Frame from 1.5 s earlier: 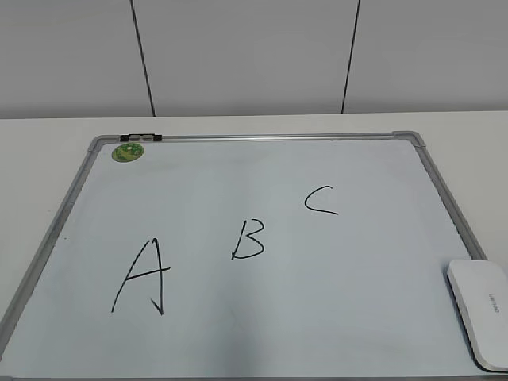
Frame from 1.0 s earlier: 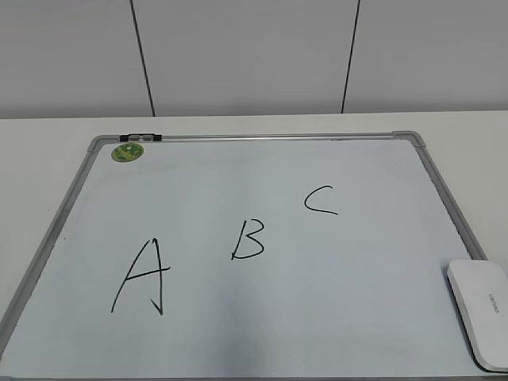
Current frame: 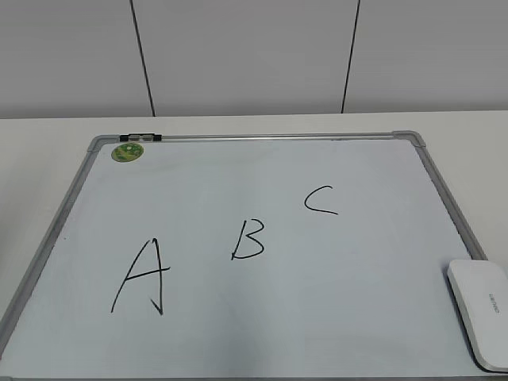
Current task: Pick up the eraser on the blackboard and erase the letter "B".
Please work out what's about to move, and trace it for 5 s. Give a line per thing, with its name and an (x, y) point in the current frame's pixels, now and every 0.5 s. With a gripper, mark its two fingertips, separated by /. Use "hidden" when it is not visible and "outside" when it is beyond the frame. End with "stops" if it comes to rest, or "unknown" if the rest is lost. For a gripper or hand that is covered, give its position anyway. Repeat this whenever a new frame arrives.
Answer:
robot's left gripper: outside (10, 129)/(31, 130) (60, 140)/(77, 140) (79, 173)/(95, 174) (93, 202)/(108, 202) (98, 207)/(108, 207) (102, 207)/(104, 207) stops
robot's right gripper: outside outside outside outside outside outside outside outside (502, 302)/outside (472, 304)/outside (467, 309)/outside

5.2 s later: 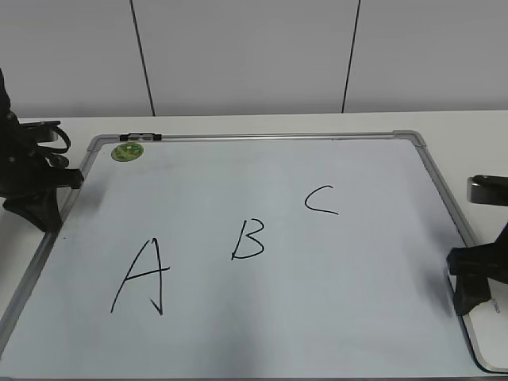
white eraser: (489, 314) (473, 288) (457, 262) (405, 224) (319, 205) (288, 225) (275, 235) (263, 242) (251, 249) (243, 255) (248, 250)
robot's right gripper: (460, 311)/outside (461, 320)/outside (463, 316)/outside (378, 235)/(419, 229) (291, 201)/(326, 194) (259, 235)/(293, 226) (258, 237)/(291, 228) (251, 241)/(285, 230) (224, 256)/(259, 243) (217, 261)/(253, 246) (222, 256)/(258, 243)

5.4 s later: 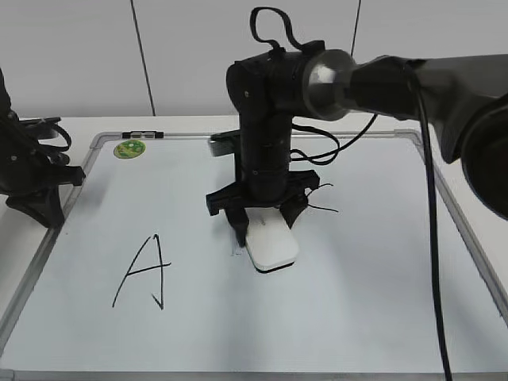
white eraser: (266, 237) (256, 244) (245, 251) (244, 251) (255, 242) (295, 174) (410, 150) (432, 172) (454, 195) (462, 207) (452, 205)
robot's right gripper: (244, 241)/(279, 231) (267, 228)/(301, 220) (229, 251)/(264, 236) (215, 262)/(250, 244) (234, 247)/(269, 234) (271, 184)/(306, 171) (381, 156)/(422, 147) (431, 192)/(475, 188) (439, 210)/(480, 210) (439, 212)/(480, 212) (430, 198)/(469, 198)

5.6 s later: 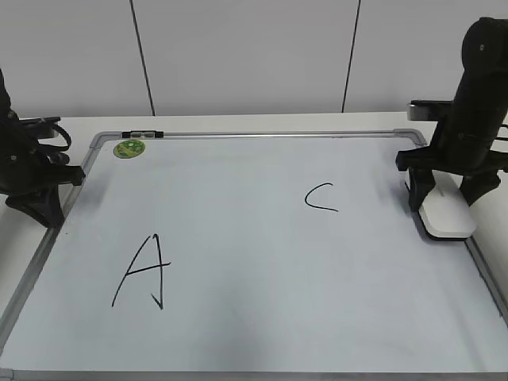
robot's left gripper: (105, 203)/(106, 203) (105, 203)/(106, 203) (104, 203)/(106, 203) (90, 188)/(100, 189) (66, 162)/(94, 165) (55, 157)/(86, 159) outside/(25, 186) outside outside stops
robot's right gripper: (417, 207)/(454, 207) (418, 212)/(456, 211) (416, 214)/(463, 212) (420, 194)/(467, 191) (422, 194)/(466, 192) (423, 173)/(464, 173) (446, 173)/(495, 172) (501, 266)/outside outside outside outside

